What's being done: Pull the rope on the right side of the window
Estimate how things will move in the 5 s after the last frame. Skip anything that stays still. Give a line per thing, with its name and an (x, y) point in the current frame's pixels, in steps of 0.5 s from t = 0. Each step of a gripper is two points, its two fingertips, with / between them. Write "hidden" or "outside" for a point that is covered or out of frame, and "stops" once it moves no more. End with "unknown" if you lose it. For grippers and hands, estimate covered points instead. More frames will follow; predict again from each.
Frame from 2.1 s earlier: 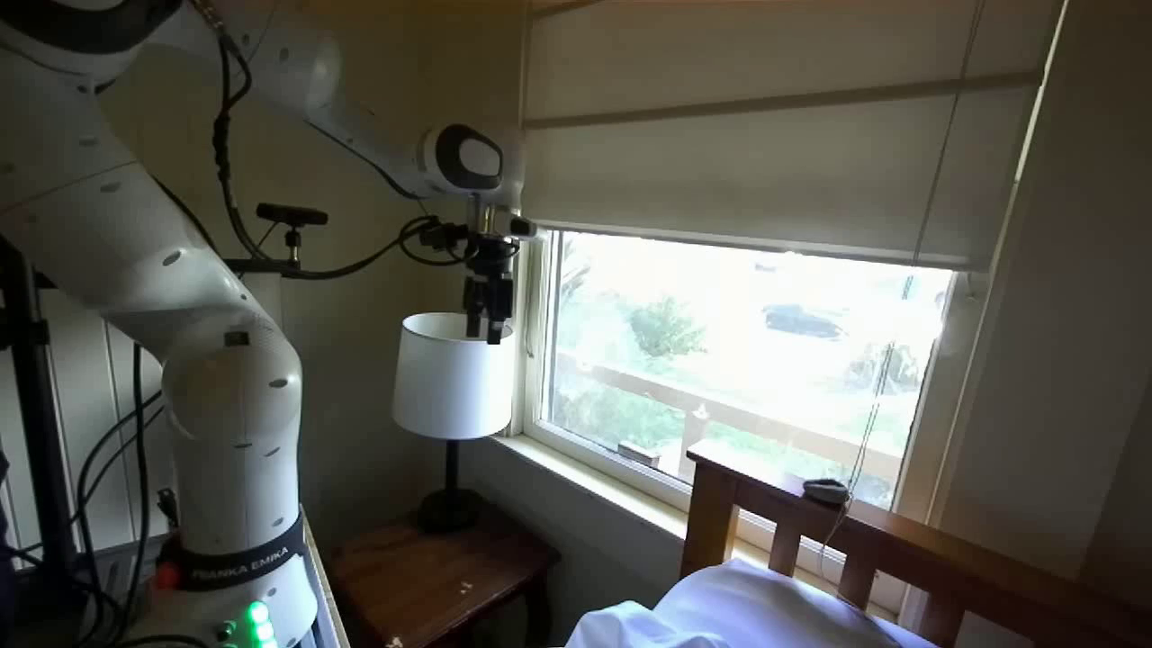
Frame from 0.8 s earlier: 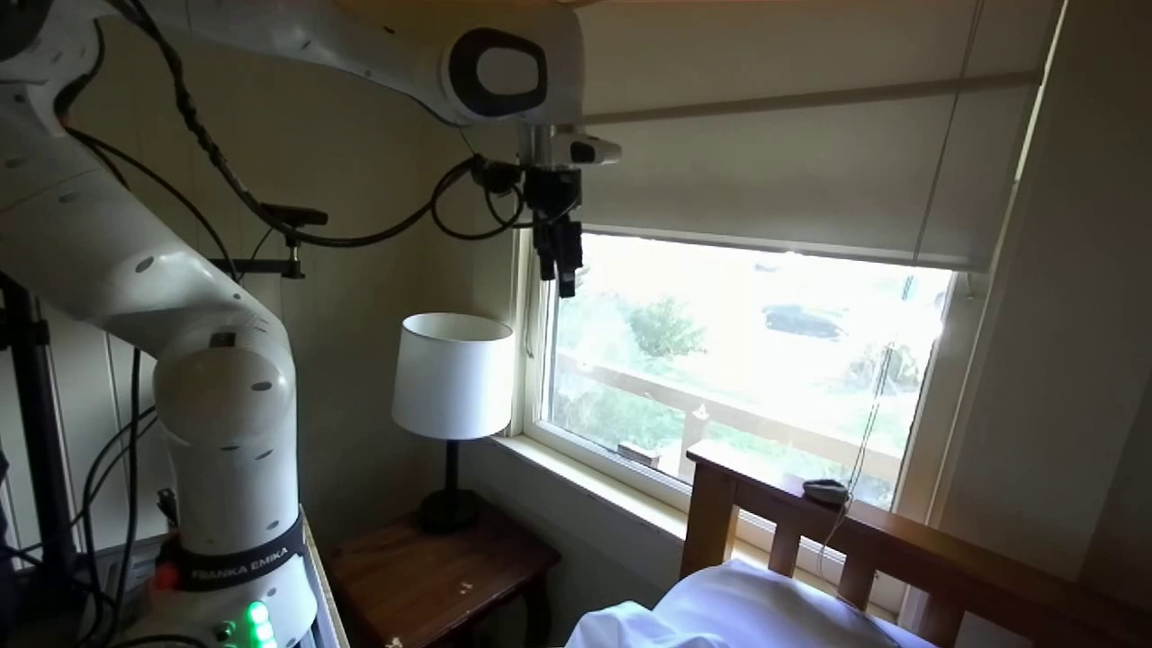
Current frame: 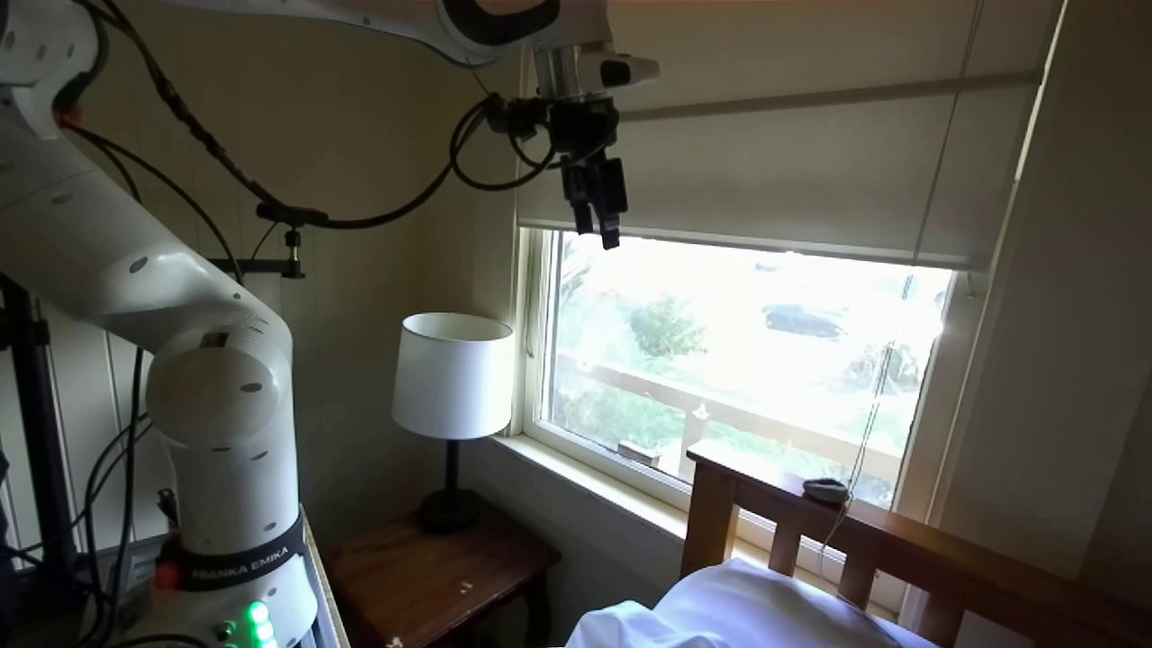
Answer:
gripper: (613, 248)/(589, 235) (700, 189)/(657, 186) (863, 65)/(781, 103) (873, 64)/(790, 102) (891, 44)/(807, 84) (938, 31)/(849, 74) (934, 41)/(846, 81) (946, 154)/(863, 165) (990, 176)/(900, 186) (961, 181)/(879, 187) (959, 185)/(878, 190)

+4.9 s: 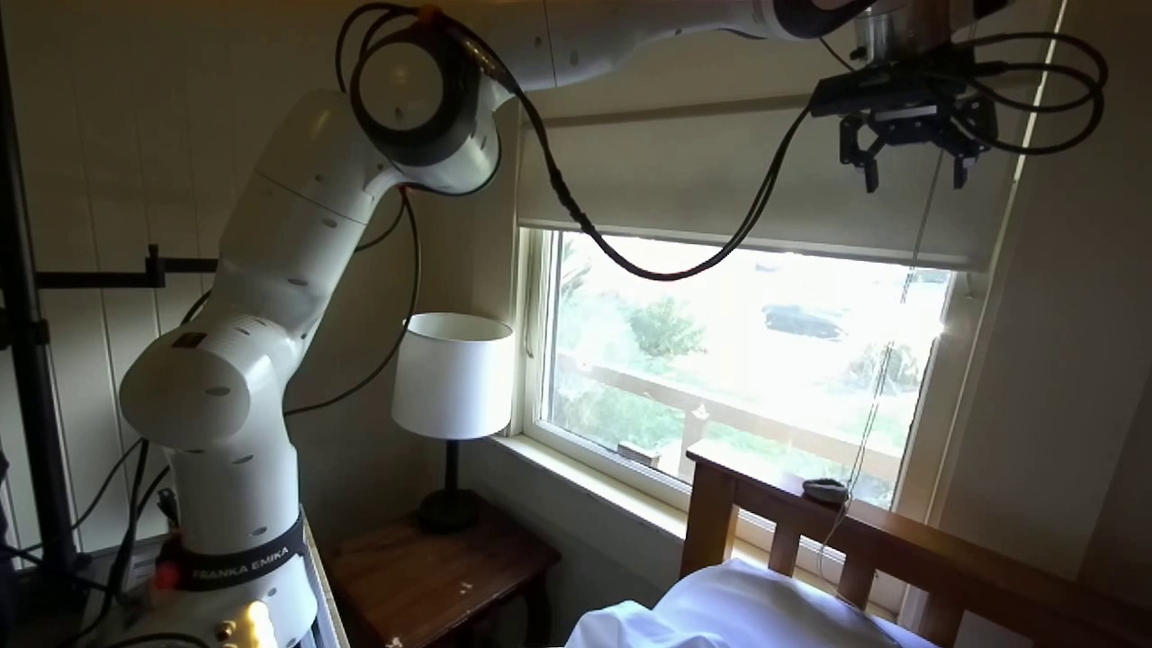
gripper: (959, 185)/(878, 190) (950, 184)/(874, 186) (937, 190)/(895, 190) (943, 179)/(942, 179) (956, 176)/(919, 178) (969, 166)/(894, 169) (969, 166)/(891, 169) (955, 176)/(888, 177) (943, 182)/(916, 182) (930, 182)/(929, 182) (940, 155)/(939, 155)

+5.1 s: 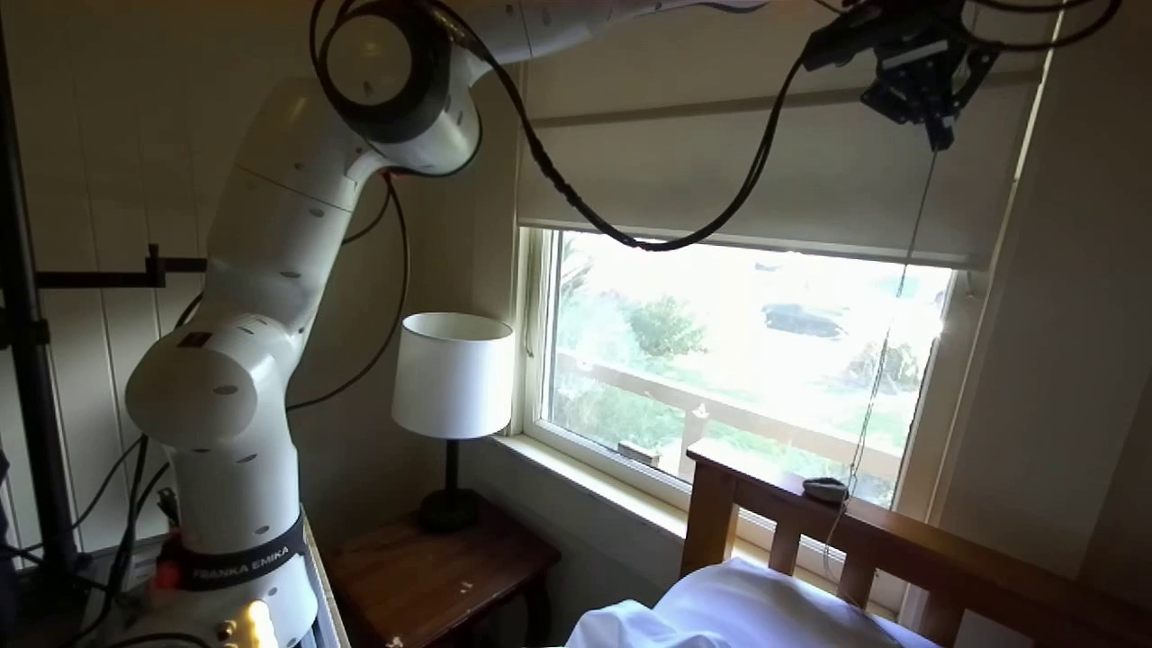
thin pull rope: (902, 284) (887, 288) (796, 295) (740, 298) (722, 299) (706, 295) (683, 290) (665, 248) (695, 241) (786, 282) hidden
beige fabric window blind: (774, 122) (774, 122) (774, 122) (774, 122) (774, 122) (775, 122) (776, 122) (776, 122) (774, 126) (774, 138) (769, 196)
gripper: (948, 144)/(947, 144) (924, 105)/(922, 106) (821, 140)/(819, 140) (731, 129)/(730, 130) (710, 126)/(709, 126) (701, 124)/(700, 124) (690, 126)/(689, 126) (697, 129)/(696, 130) (739, 109)/(738, 110) (805, 4)/(804, 5) outside

